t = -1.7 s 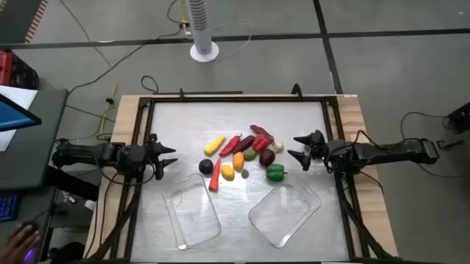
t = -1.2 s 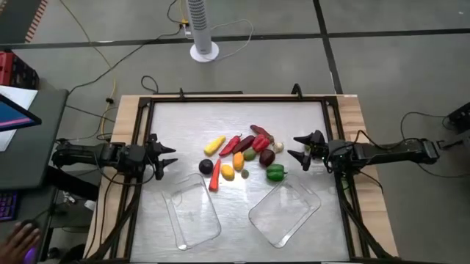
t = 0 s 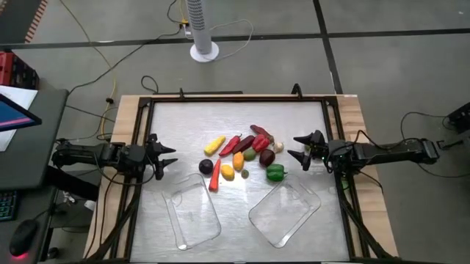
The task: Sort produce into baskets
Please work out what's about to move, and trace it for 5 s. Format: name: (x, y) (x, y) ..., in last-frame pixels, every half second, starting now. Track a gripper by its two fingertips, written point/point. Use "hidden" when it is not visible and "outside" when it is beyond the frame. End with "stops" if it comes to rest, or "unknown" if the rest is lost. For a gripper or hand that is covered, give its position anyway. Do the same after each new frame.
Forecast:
robot's left gripper: (176, 152)/(177, 159) (176, 152)/(177, 159) (176, 152)/(177, 159) (175, 151)/(177, 158) (177, 138)/(179, 143) (173, 130)/(176, 134) (171, 128)/(174, 131) (188, 132)/(190, 138) (204, 133)/(207, 139) (216, 139)/(221, 149) (211, 139)/(215, 147)
robot's right gripper: (287, 150)/(294, 138) (287, 150)/(294, 138) (287, 150)/(294, 138) (287, 150)/(294, 138) (287, 150)/(294, 138) (287, 148)/(294, 139) (286, 146)/(291, 137) (279, 139)/(284, 128) (266, 150)/(270, 136) stops

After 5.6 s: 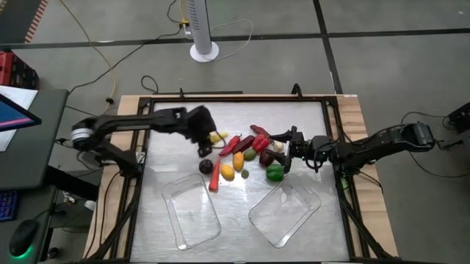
yellow corn cob: (214, 139) (202, 187) (183, 213) stops
red chili pepper: (230, 146) (230, 146) (230, 146) (230, 146) (230, 147) (228, 146) (209, 166) (192, 194) (189, 202) stops
orange mango: (238, 161) (238, 161) (238, 161) (238, 161) (238, 163) (239, 166) (241, 167) stops
robot's left gripper: (212, 140)/(214, 145) (197, 184)/(197, 193) (201, 159)/(206, 173) (221, 145)/(225, 156) (226, 144)/(230, 154) (223, 151)/(223, 151) (205, 170)/(205, 170) (192, 176)/(192, 184) (220, 157)/(223, 167) (243, 139)/(246, 148) (244, 145)/(247, 153)

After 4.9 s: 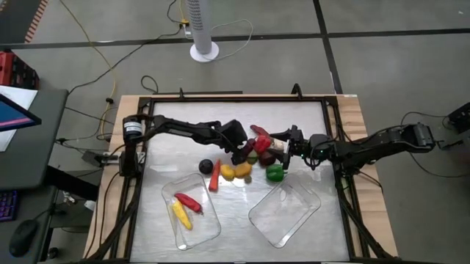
dark purple sweet potato: (246, 149) (245, 148) (244, 147) (210, 194) (201, 217) (200, 223) stops
yellow lemon: (227, 172) (227, 172) (227, 172) (227, 172) (227, 172) (227, 172) (227, 172) (238, 179) (256, 192) (270, 206) (273, 217)
robot's left gripper: (243, 146)/(246, 154) (245, 147)/(249, 157) (240, 148)/(241, 151) (203, 186)/(202, 192) (200, 171)/(202, 182) (219, 161)/(222, 174) (228, 164)/(227, 180) (231, 170)/(230, 178) (263, 187)/(261, 198) (272, 193)/(266, 209) (257, 168)/(253, 184)

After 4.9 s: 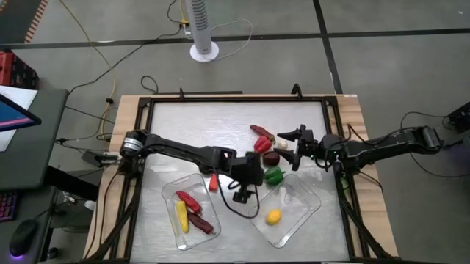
orange mango: hidden hidden (242, 171) hidden (228, 157) (227, 154) (236, 162) (257, 187) (268, 203) (265, 208) (263, 212)
robot's left gripper: (261, 175)/(256, 191) (249, 160)/(248, 174) (240, 161)/(239, 171) (234, 150)/(237, 160) (224, 149)/(231, 164) (227, 148)/(232, 158) (241, 156)/(243, 165) (267, 191)/(265, 202) (267, 187)/(263, 204) (251, 181)/(247, 195) (251, 177)/(249, 191)

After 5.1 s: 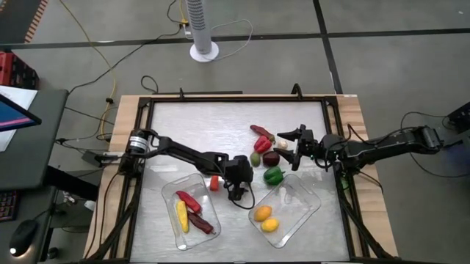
strawberry with green top: (248, 182) (248, 178) (256, 182) (271, 197) (282, 194) (289, 189) stops
white garlic bulb: (282, 145) (282, 145) (282, 145) (282, 145) (282, 145) (282, 145) (282, 145) (276, 149) (259, 157) (243, 166) (226, 177)
robot's left gripper: (250, 177)/(248, 190) (249, 178)/(249, 182) (261, 179)/(260, 183) (271, 198)/(269, 205) (263, 178)/(261, 191) (257, 166)/(256, 176) (232, 149)/(233, 159) (216, 143)/(218, 153) (215, 144)/(217, 155) (216, 147)/(218, 158) (206, 142)/(208, 154)
robot's right gripper: (274, 148)/(278, 134) (274, 148)/(278, 134) (274, 148)/(278, 134) (274, 148)/(278, 134) (274, 148)/(278, 134) (274, 150)/(278, 135) (280, 146)/(290, 136) (277, 147)/(287, 139) (274, 145)/(279, 140) (254, 152)/(257, 144) (216, 194)/(213, 184)

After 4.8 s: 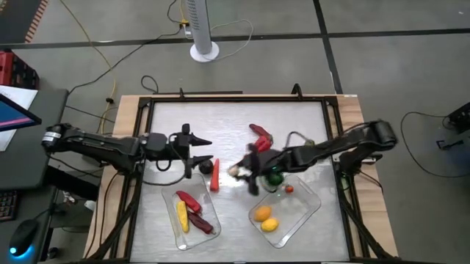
white garlic bulb: (234, 171) (214, 186) (194, 202) (186, 208) stops
robot's left gripper: (212, 144)/(213, 155) (200, 140)/(201, 151) (199, 144)/(202, 155) (196, 150)/(199, 159) (208, 160)/(210, 169) (207, 148)/(211, 161) (213, 154)/(217, 168) (205, 157)/(209, 171) (205, 161)/(207, 172) (214, 159)/(214, 171) (211, 186)/(209, 200)
robot's right gripper: (230, 179)/(231, 168) (204, 209)/(199, 197) (209, 184)/(207, 166) (220, 174)/(220, 159) (241, 156)/(246, 139) (249, 153)/(255, 138) (250, 160)/(254, 144) (250, 159)/(254, 143) (250, 159)/(254, 143) (254, 157)/(259, 141) (267, 153)/(273, 138)

